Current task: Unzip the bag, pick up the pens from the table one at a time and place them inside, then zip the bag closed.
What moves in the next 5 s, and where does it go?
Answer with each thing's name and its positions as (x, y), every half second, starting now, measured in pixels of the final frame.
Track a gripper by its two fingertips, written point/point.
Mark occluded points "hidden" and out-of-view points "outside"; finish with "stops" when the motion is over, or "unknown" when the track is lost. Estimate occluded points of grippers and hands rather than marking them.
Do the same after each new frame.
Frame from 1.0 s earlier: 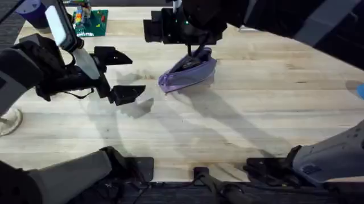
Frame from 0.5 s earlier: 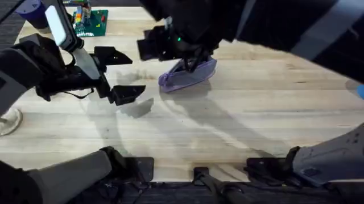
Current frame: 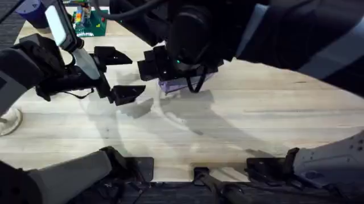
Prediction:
robot's right gripper: (163, 73)/(197, 67) (165, 72)/(199, 72) (159, 81)/(191, 84) (152, 79)/(182, 84) (150, 78)/(179, 84) (152, 75)/(176, 81) (162, 77)/(170, 79) (166, 79)/(167, 79) (172, 70)/(172, 70) (170, 60)/(170, 60) (170, 60)/(170, 60)

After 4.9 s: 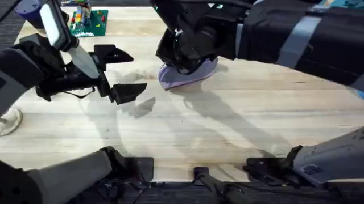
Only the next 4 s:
robot's left gripper: (135, 60)/(147, 82) (137, 60)/(149, 82) (161, 62)/(167, 83) (168, 67)/(171, 75) (170, 70)/(170, 70) stops
robot's right gripper: (170, 60)/(170, 60) (168, 59)/(168, 59) (169, 59)/(169, 59) (169, 58)/(169, 58) (172, 58)/(172, 58) (215, 42)/(215, 42) (223, 46)/(223, 46) (222, 54)/(222, 54) (229, 35)/(256, 39)

